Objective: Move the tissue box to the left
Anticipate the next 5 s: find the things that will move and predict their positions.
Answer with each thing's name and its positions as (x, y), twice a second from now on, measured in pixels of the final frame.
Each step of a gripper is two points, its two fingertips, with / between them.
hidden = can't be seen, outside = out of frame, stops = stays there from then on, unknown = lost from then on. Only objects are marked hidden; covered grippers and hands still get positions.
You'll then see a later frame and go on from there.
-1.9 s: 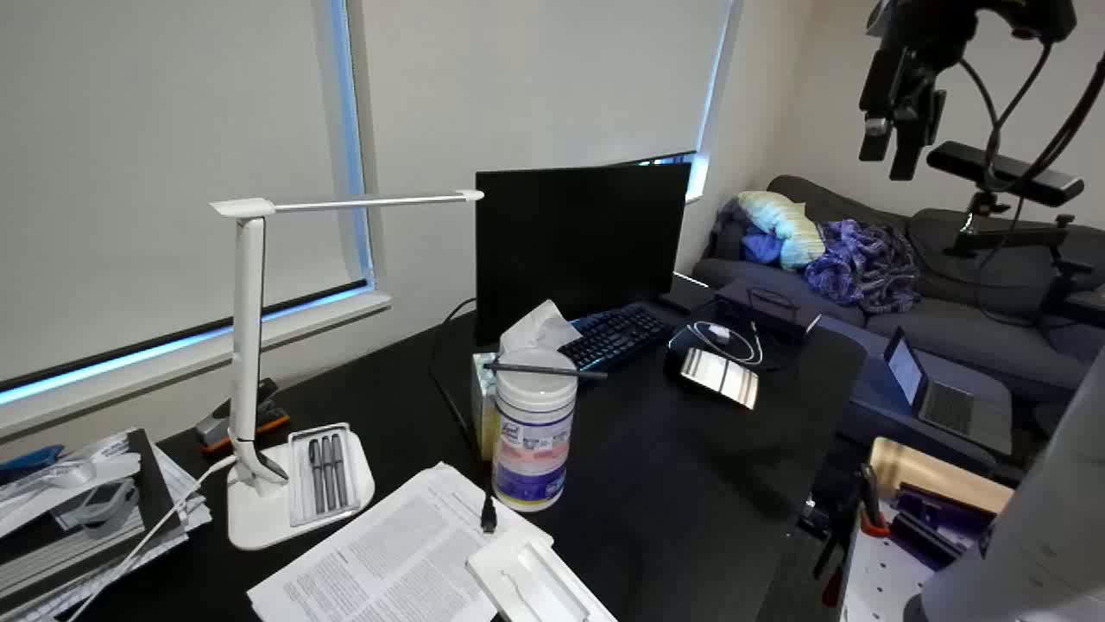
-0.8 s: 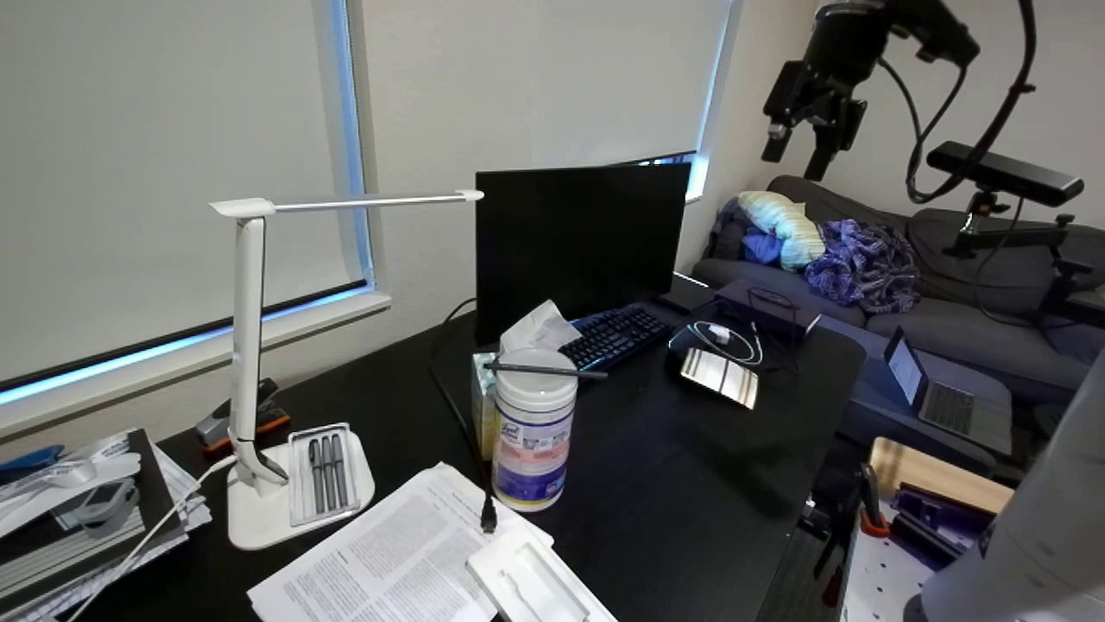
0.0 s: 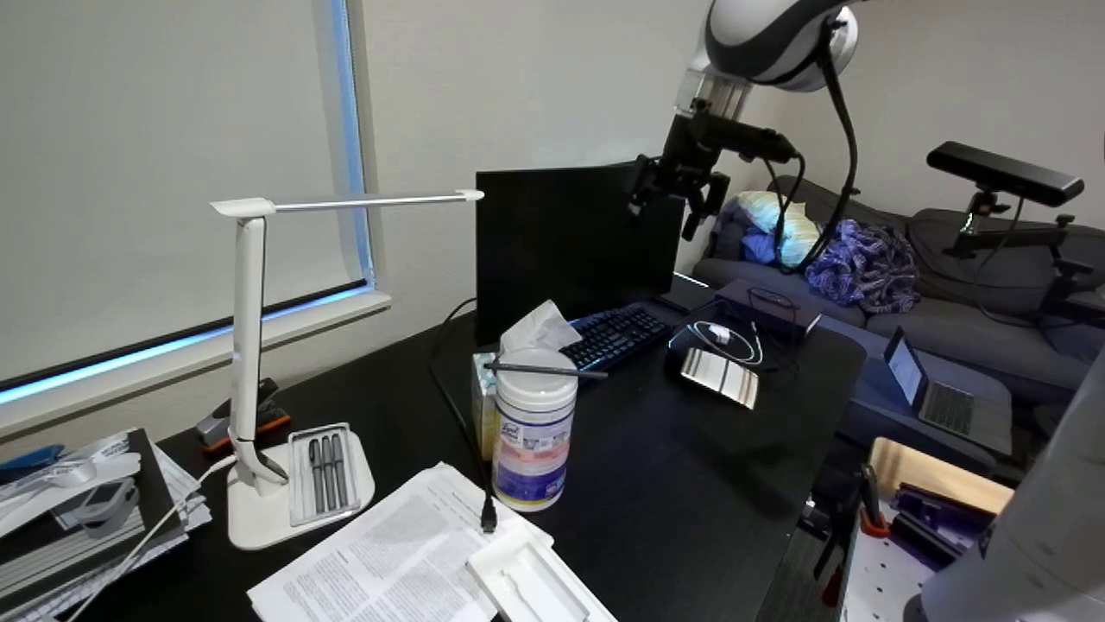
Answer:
gripper: (685, 239)/(635, 232) (675, 259)/(626, 254) (654, 294)/(604, 293) (616, 326)/(566, 328) (601, 348)/(551, 354) (593, 356)/(544, 365) (585, 360)/(537, 370) (575, 360)/(529, 371) (556, 369)/(513, 376) (545, 376)/(525, 379) (538, 371)/(536, 371)

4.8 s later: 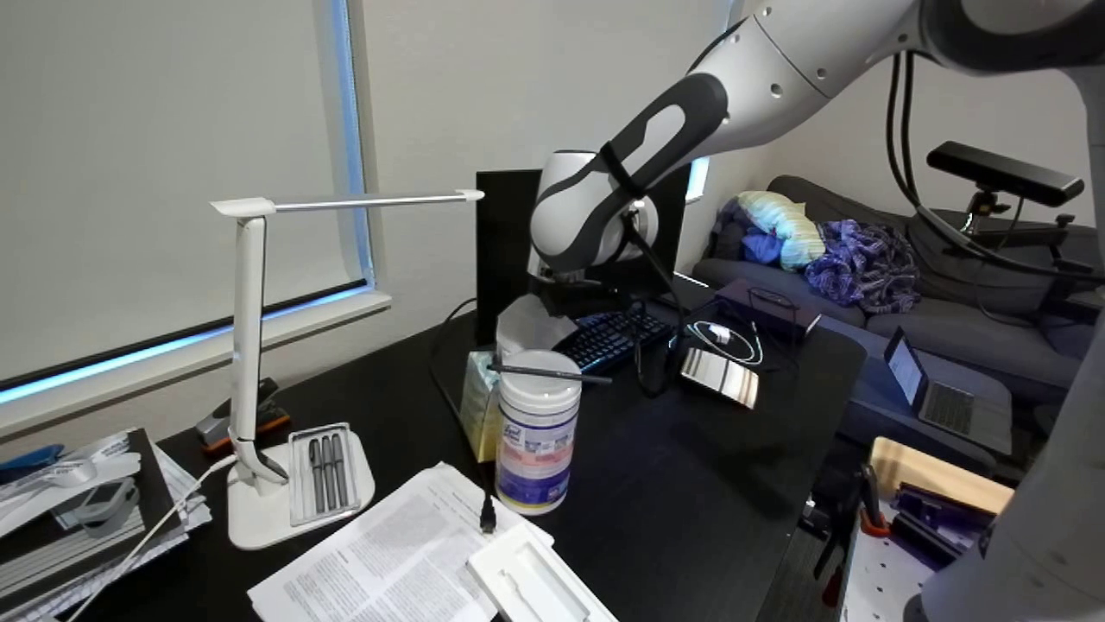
patterned tissue box: (509, 397) (500, 354) (492, 311) (489, 279) (544, 363) (520, 399) (474, 485) (440, 534) (405, 583) stops
gripper: (543, 377)/(532, 378) (531, 335)/(528, 335) (505, 252)/(502, 252) (536, 258)/(533, 259) (587, 318)/(585, 320) (561, 333)/(559, 335) (503, 417)/(501, 420) (454, 467)/(452, 470) (444, 517)/(441, 521) (447, 509)/(440, 519) (447, 480)/(413, 524)

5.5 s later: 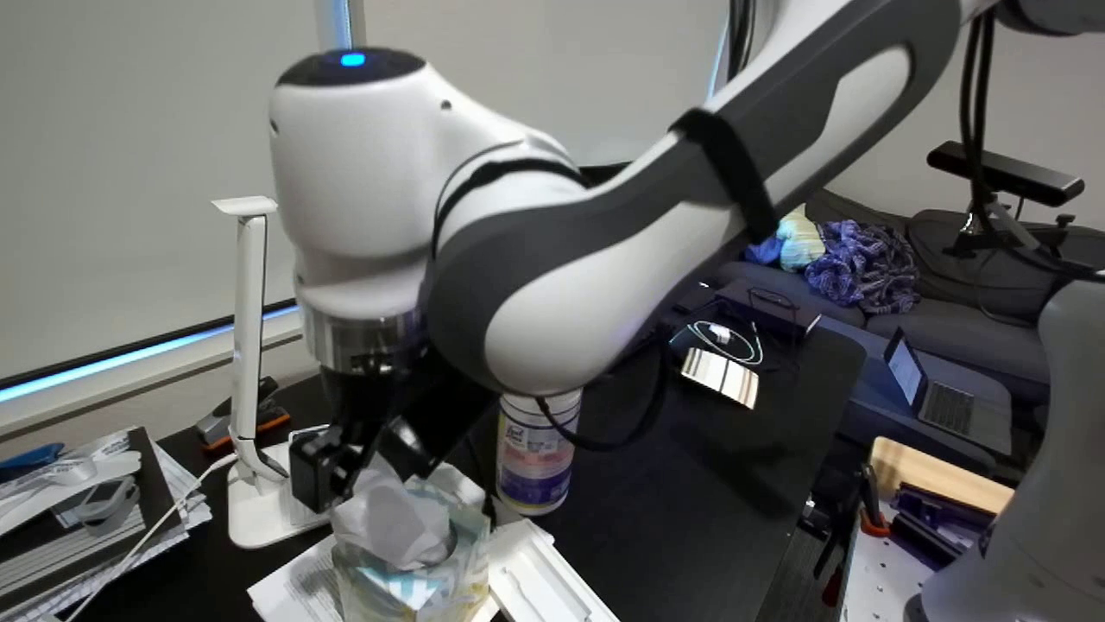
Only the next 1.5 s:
gripper: (418, 437)/(349, 504) (429, 286)/(356, 330) (529, 208)/(476, 234) (626, 222)/(590, 245)

